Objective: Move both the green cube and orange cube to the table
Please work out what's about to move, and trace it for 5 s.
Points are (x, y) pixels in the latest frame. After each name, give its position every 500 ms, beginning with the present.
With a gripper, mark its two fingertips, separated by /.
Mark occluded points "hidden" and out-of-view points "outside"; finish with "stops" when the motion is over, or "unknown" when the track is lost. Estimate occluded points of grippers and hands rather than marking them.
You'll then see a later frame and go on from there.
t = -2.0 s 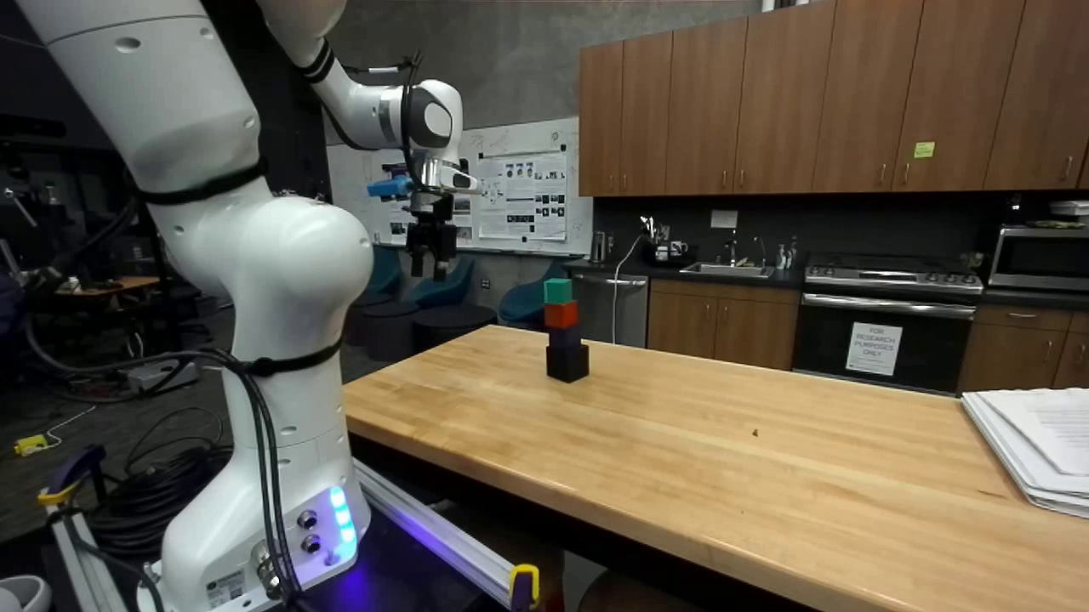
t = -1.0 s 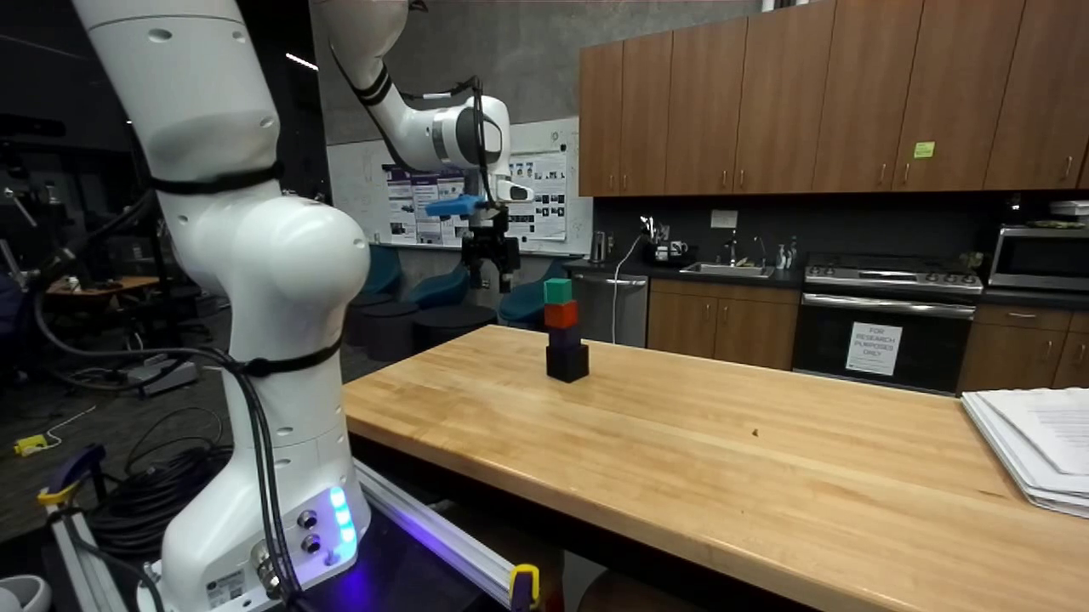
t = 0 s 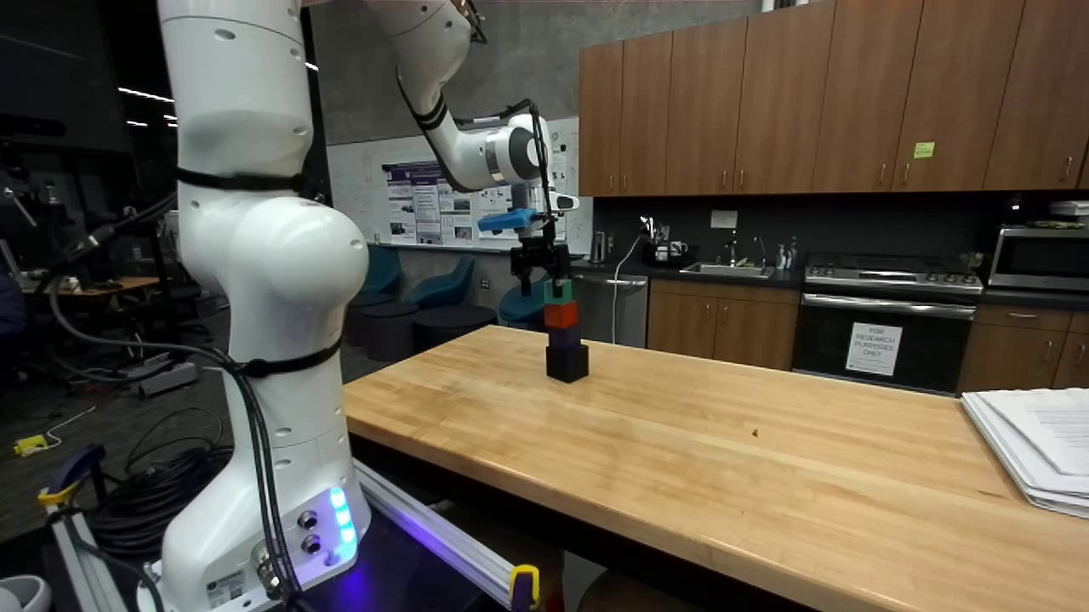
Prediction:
gripper: (557, 299)/(528, 297) (566, 300)/(536, 299) (570, 303)/(541, 301) (572, 308)/(544, 306) (567, 312)/(546, 311) (568, 309)/(550, 307) (562, 304)/(545, 303) (550, 295)/(534, 294) (555, 304)/(540, 304) (558, 309)/(533, 309) (558, 310)/(532, 309)

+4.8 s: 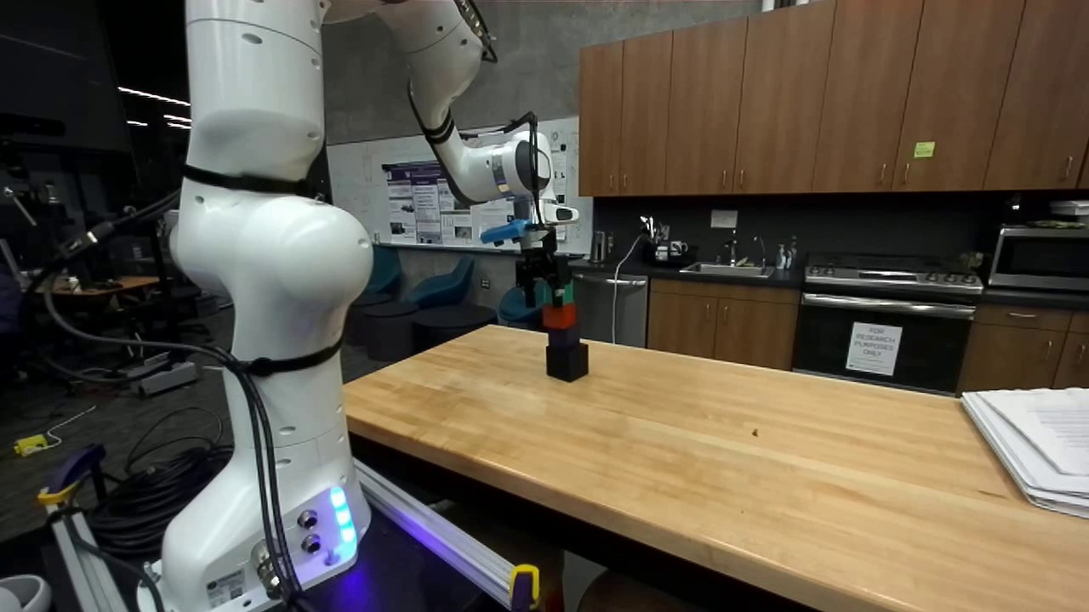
gripper: (557, 309)/(532, 309) (556, 311)/(529, 310) (538, 299)/(512, 295) (530, 285)/(515, 277) (521, 278)/(521, 266) (528, 270)/(539, 257) (528, 270)/(539, 258) (528, 271)/(540, 258) (542, 269)/(556, 256) (554, 277)/(571, 265) (562, 294)/(582, 283)

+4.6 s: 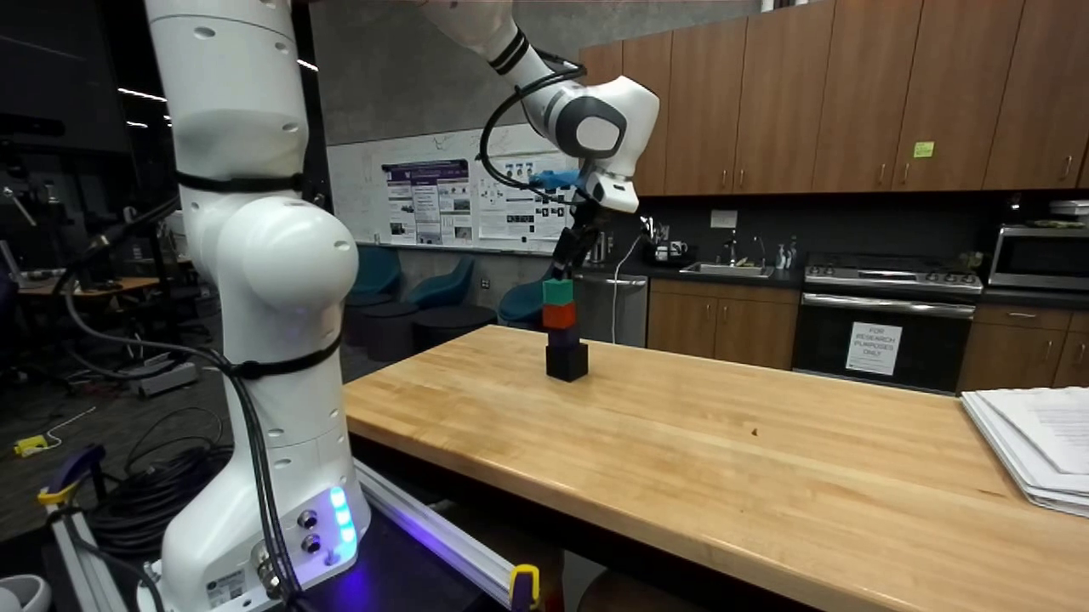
green cube: (558, 292) (558, 292) (558, 292) (558, 292) (558, 292) (558, 292) (558, 292) (557, 291) (552, 291) (541, 291) (526, 294)
orange cube: (558, 316) (558, 316) (558, 316) (558, 316) (558, 316) (558, 316) (558, 316) (557, 316) (552, 315) (541, 315) (524, 318)
gripper: (556, 280)/(574, 268) (563, 297)/(583, 286) (563, 310)/(583, 300) (561, 316)/(580, 305) (564, 316)/(581, 305) (562, 320)/(579, 309) (560, 320)/(576, 310) (559, 322)/(569, 315) (554, 321)/(564, 315) (543, 320)/(552, 314) (527, 322)/(535, 316)

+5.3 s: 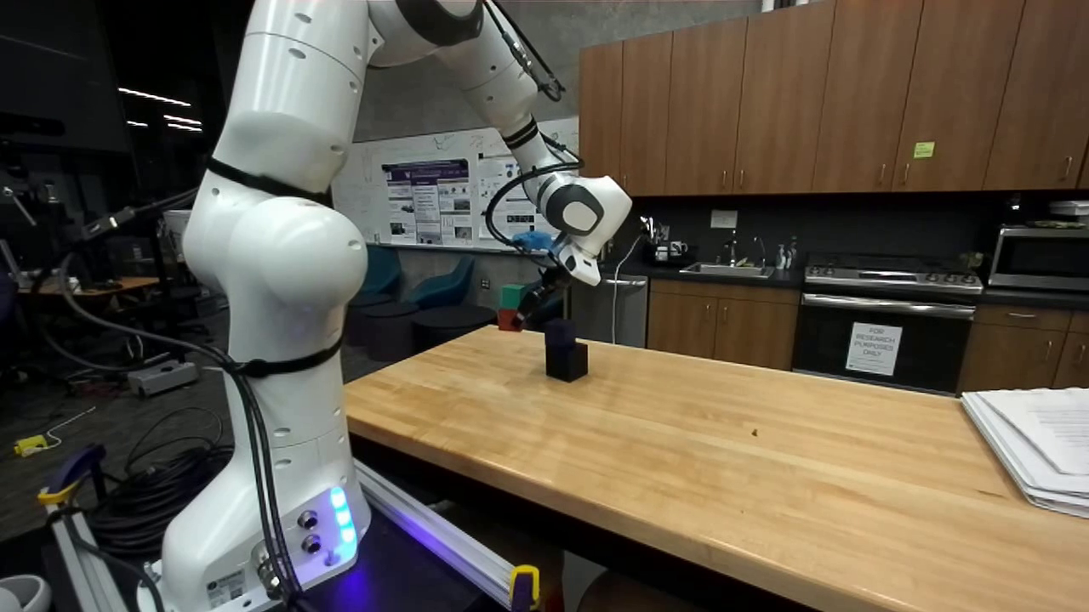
green cube: (516, 296) (498, 304) (480, 316) (472, 329) (475, 345) stops
orange cube: (512, 320) (496, 326) (480, 338) (473, 353) (476, 371) stops
gripper: (514, 326)/(522, 321) (500, 333)/(507, 327) (484, 344)/(488, 337) (477, 359)/(478, 350) (483, 374)/(480, 364) (485, 383)/(479, 372) (489, 373)/(478, 357) (503, 350)/(487, 336) (517, 319)/(496, 310) (529, 292)/(502, 288) (535, 280)/(504, 282)

